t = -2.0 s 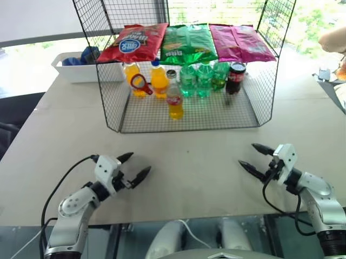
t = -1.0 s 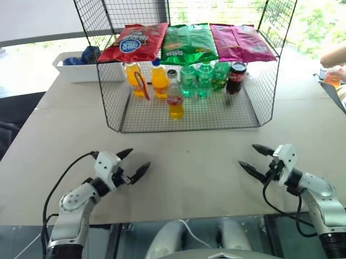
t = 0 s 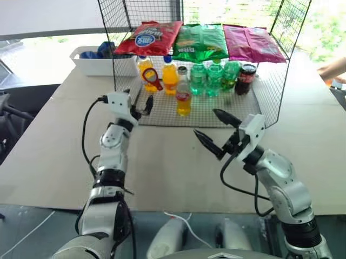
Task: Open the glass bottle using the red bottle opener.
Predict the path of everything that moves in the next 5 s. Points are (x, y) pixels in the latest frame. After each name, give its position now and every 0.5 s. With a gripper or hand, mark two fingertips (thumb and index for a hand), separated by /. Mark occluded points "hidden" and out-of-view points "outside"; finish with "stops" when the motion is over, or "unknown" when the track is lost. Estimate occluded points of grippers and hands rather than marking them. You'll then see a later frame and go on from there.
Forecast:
red bottle opener: (152, 79) (143, 78) (140, 78) (140, 77) (143, 80) (149, 94) (165, 113) (185, 126) (184, 130) (187, 133) (187, 135)
glass bottle of orange soda: (183, 93) (175, 92) stops
metal bottle cap: (182, 70) (174, 67) (171, 67) stops
left gripper: (129, 89)/(152, 95) (139, 79)/(162, 88) (138, 75)/(161, 80) (137, 73)/(147, 73) (143, 76)/(147, 74) (152, 89)/(155, 88) (170, 110)/(173, 110) (191, 124)/(194, 125) (190, 126)/(192, 127) (194, 129)/(196, 130) (194, 130)/(197, 131)
right gripper: (212, 110)/(193, 129) (215, 108)/(194, 128) (216, 107)/(195, 127) (216, 107)/(194, 127) (216, 106)/(194, 127) (212, 115)/(192, 134) (200, 133)/(184, 151) (189, 141)/(176, 157) (203, 137)/(189, 151) (192, 146)/(179, 157) (187, 150)/(181, 155)
human hand on the right: outside outside outside (329, 71)/(326, 75) (327, 68)/(323, 72) (325, 59)/(321, 63) outside outside outside outside outside

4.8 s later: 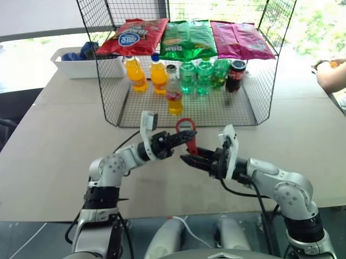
red bottle opener: (188, 135) (187, 134) (222, 114) (229, 108) (225, 106) (223, 105) (224, 104) (225, 103) (227, 101) stops
glass bottle of orange soda: (174, 92) (174, 92) (174, 92) (174, 92) (175, 92) (175, 92) (176, 93) (177, 105) (177, 118) (179, 127) (179, 128)
metal bottle cap: (171, 67) (171, 67) (171, 67) (171, 67) (172, 67) (173, 67) (175, 70) (176, 83) (176, 95) (177, 105) (177, 107)
left gripper: (195, 131)/(197, 132) (194, 129)/(197, 131) (169, 108)/(181, 111) (160, 89)/(179, 96) (163, 83)/(182, 90) (169, 85)/(185, 91) (172, 88)/(187, 94) (174, 99)/(190, 107) (175, 108)/(193, 120) (176, 113)/(195, 128) (178, 104)/(196, 121)
right gripper: (187, 149)/(180, 156) (186, 151)/(183, 153) (217, 129)/(213, 129) (223, 122)/(220, 122) (220, 119)/(216, 120) (218, 118)/(215, 119) (219, 118)/(215, 118) (220, 117)/(216, 117) (221, 115)/(218, 115) stops
human hand on the right: outside (329, 57)/(319, 52) (327, 54)/(317, 50) (327, 54)/(316, 50) outside outside outside outside outside outside (326, 79)/(322, 81)

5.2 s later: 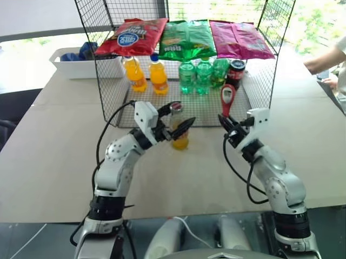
red bottle opener: (227, 100) (215, 94) (204, 100) (194, 106) (188, 108) (186, 107) (186, 107) (186, 107) (187, 106) (185, 104) (183, 101)
right gripper: (222, 114)/(218, 114) (215, 108)/(210, 110) (209, 107)/(205, 110) (202, 106)/(199, 110) (198, 106)/(195, 110) (193, 107)/(191, 111) (195, 103)/(193, 108) (195, 102)/(194, 107) (196, 99)/(195, 104) (194, 93)/(194, 98) (192, 87)/(193, 92)
human hand on the left: outside outside outside (310, 57)/(302, 58) (310, 58)/(301, 58) (311, 59)/(300, 58) (310, 59)/(300, 55) (303, 53)/(294, 52) (279, 49)/(273, 47) outside outside
human hand on the right: (326, 79)/(322, 81) (323, 78)/(318, 81) (316, 73)/(311, 75) (308, 67)/(303, 68) (306, 65)/(301, 66) (306, 65)/(301, 66) (307, 65)/(301, 65) (308, 66)/(303, 67) (313, 71)/(310, 74) outside outside

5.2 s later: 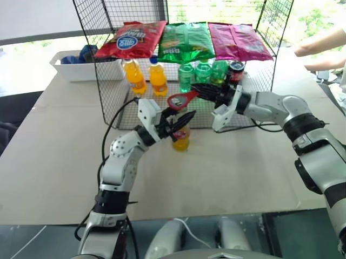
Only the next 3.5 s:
red bottle opener: (182, 100) (185, 96) (205, 84) (206, 93) (208, 100) (212, 122) (215, 129) (216, 129)
metal bottle cap: (178, 103) (175, 103) hidden hidden hidden hidden (149, 117) (149, 117)
left gripper: (184, 104)/(196, 111) (185, 103)/(196, 111) (186, 103)/(195, 112) (179, 111)/(198, 126) (177, 113)/(198, 129) (173, 118)/(193, 135) (159, 136)/(175, 154) (143, 154)/(160, 171)
right gripper: (191, 85)/(192, 90) (195, 82)/(196, 87) (212, 86)/(210, 90) (208, 103)/(204, 106) (209, 112)/(205, 114) (215, 130)/(206, 133) (235, 154)/(222, 166) (258, 153)/(244, 170)

